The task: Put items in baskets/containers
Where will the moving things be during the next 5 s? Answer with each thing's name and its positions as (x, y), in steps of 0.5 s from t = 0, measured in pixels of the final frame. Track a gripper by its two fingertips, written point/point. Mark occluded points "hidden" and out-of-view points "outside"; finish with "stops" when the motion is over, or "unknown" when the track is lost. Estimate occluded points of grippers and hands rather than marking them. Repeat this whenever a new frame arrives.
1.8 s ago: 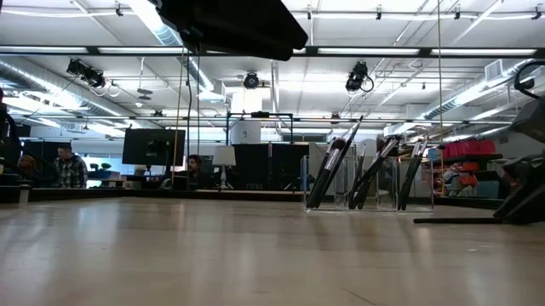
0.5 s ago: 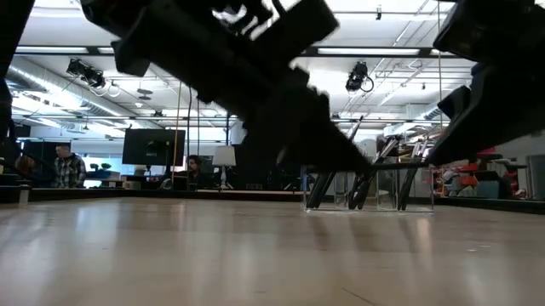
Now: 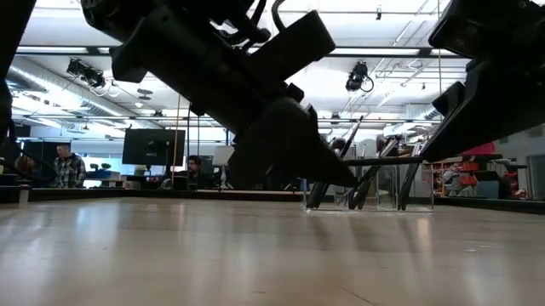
thin black makeup brush: (407, 160) (374, 140) (407, 7) hidden (389, 1) (439, 1) (437, 38) (435, 76) (427, 7) (422, 101) (409, 139)
robot's left gripper: (350, 176)/(352, 180) (330, 169)/(332, 170) (381, 53)/(384, 52) (391, 22)/(393, 20) (394, 42)/(402, 37) (373, 108)/(405, 93) (374, 110)/(404, 97) stops
robot's right gripper: (429, 158)/(428, 158) (481, 158)/(465, 160) (467, 44)/(441, 76) outside outside outside (455, 47)/(455, 47) (446, 61)/(446, 61) outside (425, 80)/(425, 80) (407, 127)/(408, 127)

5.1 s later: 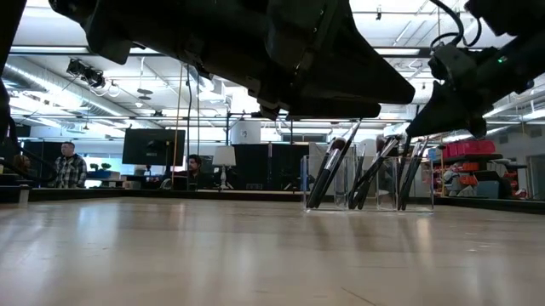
thin black makeup brush: (407, 147) (410, 164) (415, 166) stops
robot's left gripper: (377, 110)/(407, 95) (377, 109)/(407, 95) (375, 111)/(406, 94) (305, 3)/outside (244, 19)/(244, 18) (178, 19)/(178, 18) (142, 26)/(142, 25) (135, 43)/(135, 43) (140, 66)/(139, 66) (149, 80)/(148, 78) (150, 78)/(148, 76)
robot's right gripper: (408, 131)/(409, 133) (409, 123)/(416, 132) (415, 107)/(419, 115) (447, 38)/(446, 40) (448, 8)/(448, 8) (465, 27)/(465, 27) (455, 66)/(455, 66) (446, 73)/(446, 74) (446, 77)/(445, 77) (446, 77)/(445, 78) (448, 68)/(447, 70)

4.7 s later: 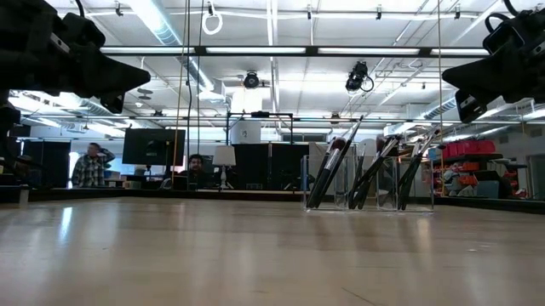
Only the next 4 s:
robot's right gripper: (446, 77)/(445, 78) (446, 64)/(445, 65) (444, 71)/(443, 72) stops

